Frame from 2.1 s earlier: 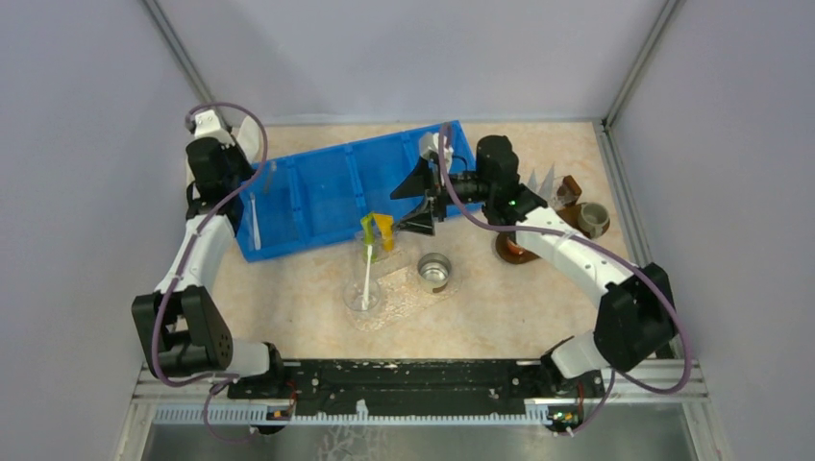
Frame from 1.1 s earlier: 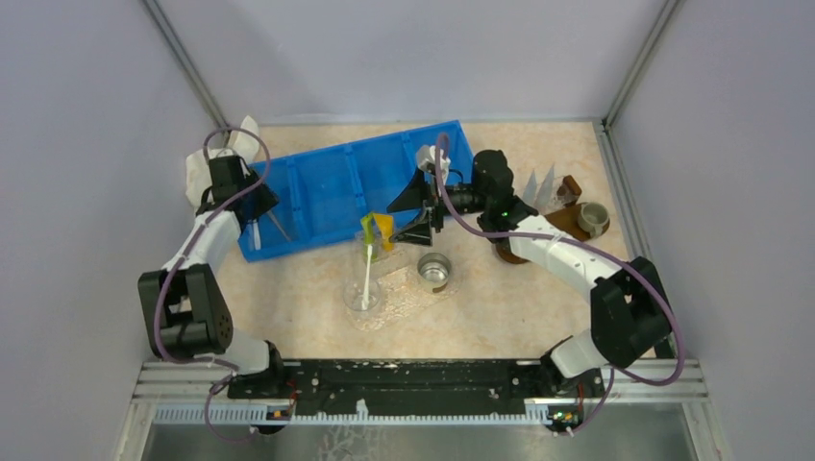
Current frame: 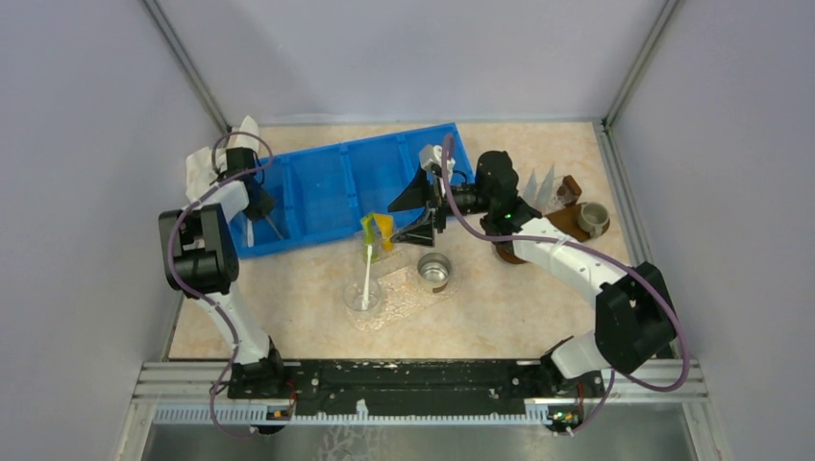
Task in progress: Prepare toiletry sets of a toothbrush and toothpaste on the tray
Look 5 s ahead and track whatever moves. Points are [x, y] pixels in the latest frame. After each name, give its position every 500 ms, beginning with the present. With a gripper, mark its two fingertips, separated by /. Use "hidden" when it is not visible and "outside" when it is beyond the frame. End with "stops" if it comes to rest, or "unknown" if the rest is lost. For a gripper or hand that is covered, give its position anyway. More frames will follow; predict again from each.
gray toothbrush: [266, 214] [267, 214] [268, 214] [266, 215] [266, 216] [266, 216] [261, 210] [259, 204] [297, 202] [349, 212] [398, 229]
robot's left gripper: [262, 215]/[265, 213] [266, 217]/[269, 215] [266, 215]/[266, 215] [262, 204]/[262, 204] [256, 220]/[266, 215] [263, 213]/[270, 211] [265, 207]/[265, 207] [248, 182]/[248, 182] [266, 162]/[266, 162] [355, 199]/[355, 199] [417, 219]/[417, 219]
robot's right gripper: [389, 238]/[387, 210] [391, 236]/[388, 207] [392, 239]/[388, 209] [389, 241]/[384, 211] [387, 244]/[381, 215] [387, 244]/[381, 215] [387, 244]/[381, 215] [388, 246]/[381, 217] [408, 257]/[397, 219] [450, 287]/[435, 252] [438, 288]/[414, 258]

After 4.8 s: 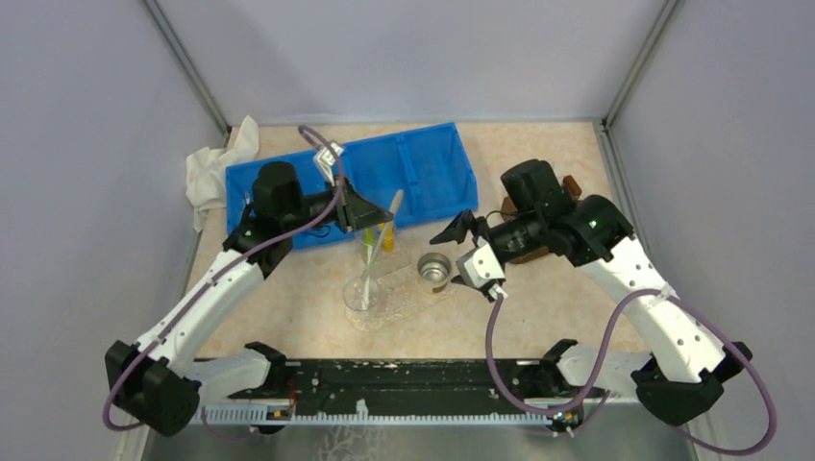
gray toothbrush: [385, 225] [413, 234] [436, 242] [442, 250] [450, 247] [437, 230] [432, 231] [430, 239] [430, 248] [432, 254] [441, 258]
robot's left gripper: [392, 215]/[392, 215] [435, 227]/[435, 227] [445, 238]/[445, 238] [419, 226]/[434, 234] [382, 180]/[404, 212] [380, 146]/[408, 185] [363, 153]/[395, 191] [371, 155]/[403, 192] stops
robot's right gripper: [449, 279]/[430, 245] [430, 289]/[406, 264] [423, 278]/[411, 268] [409, 282]/[408, 281] [432, 249]/[432, 248] [410, 213]/[410, 212] [414, 225]/[414, 224] [414, 231]/[414, 230] [413, 236]/[414, 234] [414, 243]/[414, 230] [420, 243]/[418, 228]

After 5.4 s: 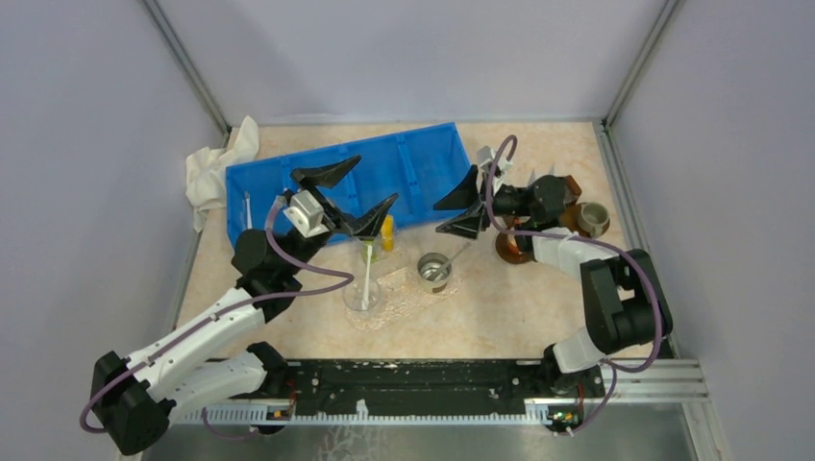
robot's left gripper: [362, 157]/[396, 192] [357, 156]/[393, 189] [300, 137]/[335, 145] [230, 173]/[250, 156] [254, 187]/[259, 180] [272, 207]/[279, 197] [274, 210]/[283, 199] [280, 212]/[294, 203] [284, 212]/[298, 206] [287, 205]/[299, 201] [290, 204]/[296, 202]

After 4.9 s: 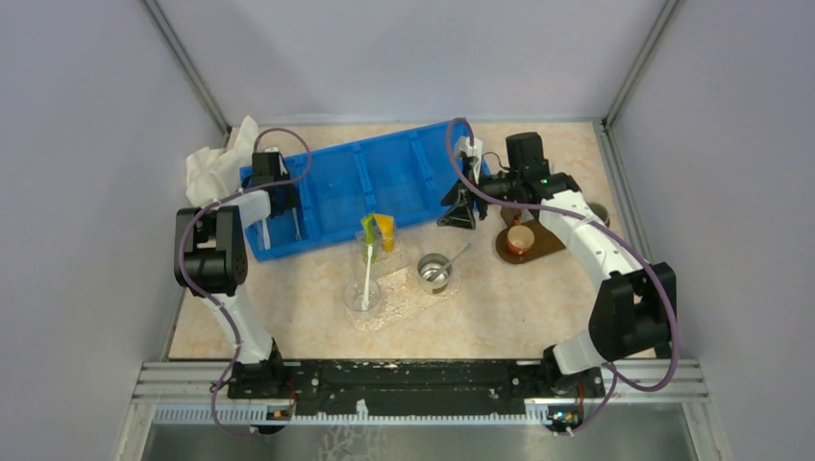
thin pale toothbrush: [294, 214] [293, 214] [292, 214] [292, 214] [292, 215] [291, 218] [291, 221] [287, 223] stops
robot's left gripper: [291, 203]/[297, 201] [290, 204]/[297, 201] [289, 204]/[292, 202] [287, 208]/[294, 205] [289, 214]/[297, 211] [293, 213]/[295, 213] [293, 222]/[293, 222] [286, 215]/[286, 215] [279, 202]/[279, 202] [277, 203]/[281, 202] [276, 233]/[290, 228]
robot's right gripper: [436, 222]/[440, 204] [436, 222]/[440, 204] [436, 222]/[440, 204] [436, 222]/[440, 204] [436, 220]/[439, 202] [435, 219]/[438, 200] [435, 219]/[438, 200] [433, 221]/[435, 202] [421, 228]/[421, 209] [406, 237]/[404, 220] [409, 240]/[406, 221]

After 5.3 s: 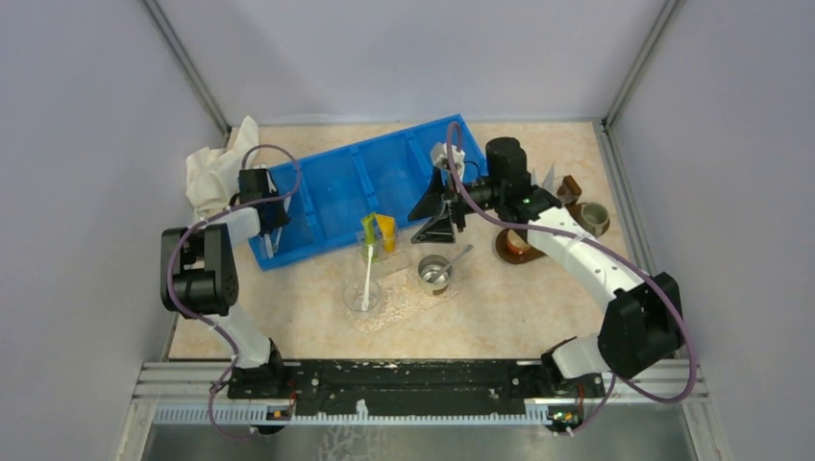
robot's left gripper: [281, 222]/[285, 220] [285, 219]/[288, 218] [286, 220]/[294, 217] [290, 222]/[290, 222] [287, 230]/[287, 230] [283, 234]/[291, 231] [287, 243]/[305, 236] [296, 235]/[296, 235] [291, 240]/[291, 240] [287, 234]/[291, 232] [286, 252]/[304, 244]
robot's right gripper: [410, 239]/[407, 219] [412, 240]/[407, 220] [413, 243]/[408, 222] [414, 243]/[408, 222] [411, 248]/[404, 227] [399, 264]/[392, 245] stops

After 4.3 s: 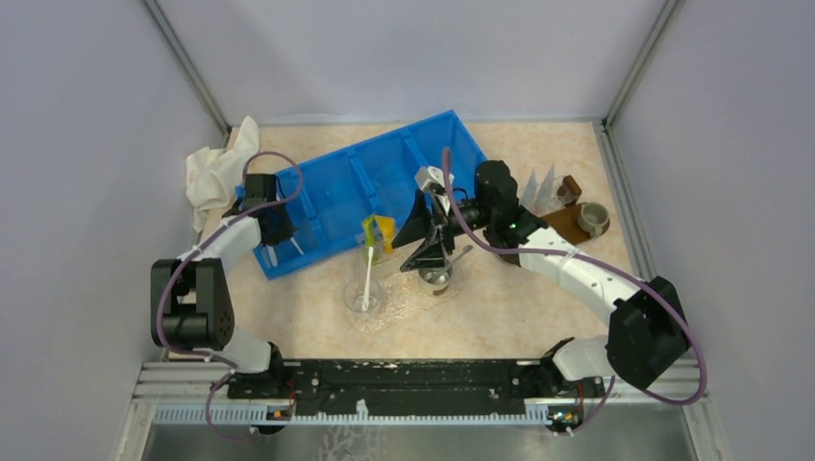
robot's left gripper: [289, 236]/[289, 236] [283, 252]/[303, 242] [294, 243]/[294, 243] [290, 233]/[290, 233] [284, 238]/[300, 231] [280, 236]/[295, 227] [279, 223]/[289, 216] [275, 222]/[286, 216] [279, 223]/[279, 223] [277, 223]/[277, 223] [276, 231]/[281, 229]

